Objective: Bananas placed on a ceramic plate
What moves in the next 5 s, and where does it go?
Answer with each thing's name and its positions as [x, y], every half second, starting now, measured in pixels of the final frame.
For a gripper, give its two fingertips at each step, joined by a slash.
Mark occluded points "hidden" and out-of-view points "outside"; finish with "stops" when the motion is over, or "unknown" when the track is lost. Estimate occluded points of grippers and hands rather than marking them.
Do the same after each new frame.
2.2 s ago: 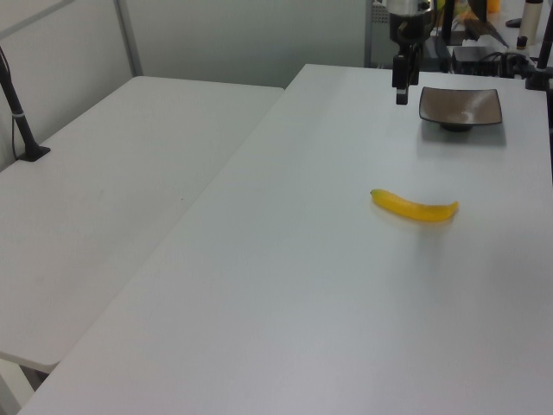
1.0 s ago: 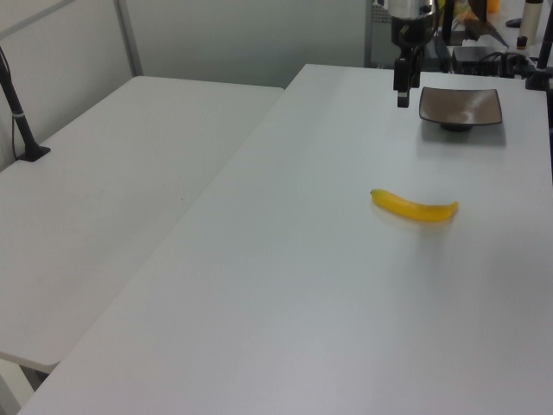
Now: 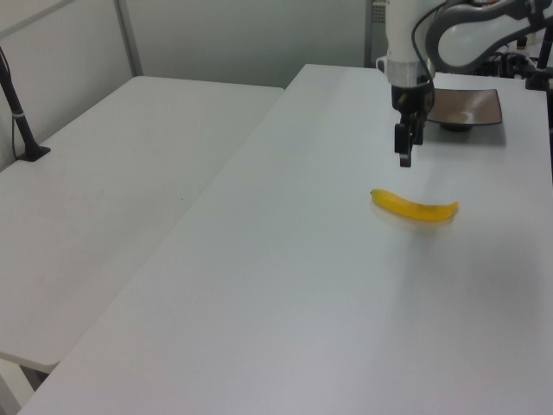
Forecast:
yellow banana: [414, 208] [414, 208] [414, 208] [414, 208] [414, 209] [413, 207] [410, 194] [414, 156] [433, 118] [447, 96] [461, 81]
gripper: [417, 145]/[406, 166] [414, 169]/[402, 190] [417, 184]/[404, 205] [420, 197]/[407, 219] [420, 207]/[411, 223] [418, 214]/[414, 221] [410, 201]/[405, 208] [419, 158]/[415, 165] [441, 117]/[440, 123] [455, 103]/[454, 108] [471, 85]/[470, 89]

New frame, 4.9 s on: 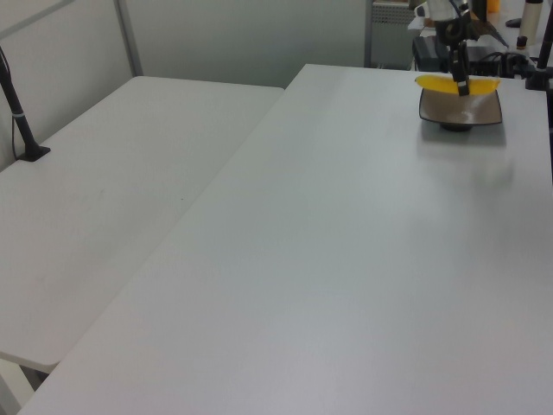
yellow banana: [457, 86] [469, 70] [457, 86] [455, 111] stops
gripper: [466, 91]/[465, 95] [480, 75]/[479, 79] [465, 86]/[465, 93] [465, 73]/[464, 89] [469, 68]/[466, 83] [459, 67]/[453, 81] [448, 75]/[440, 91] [436, 78]/[428, 95] [425, 86]/[416, 103] [412, 95]/[403, 111] [405, 98]/[396, 114]

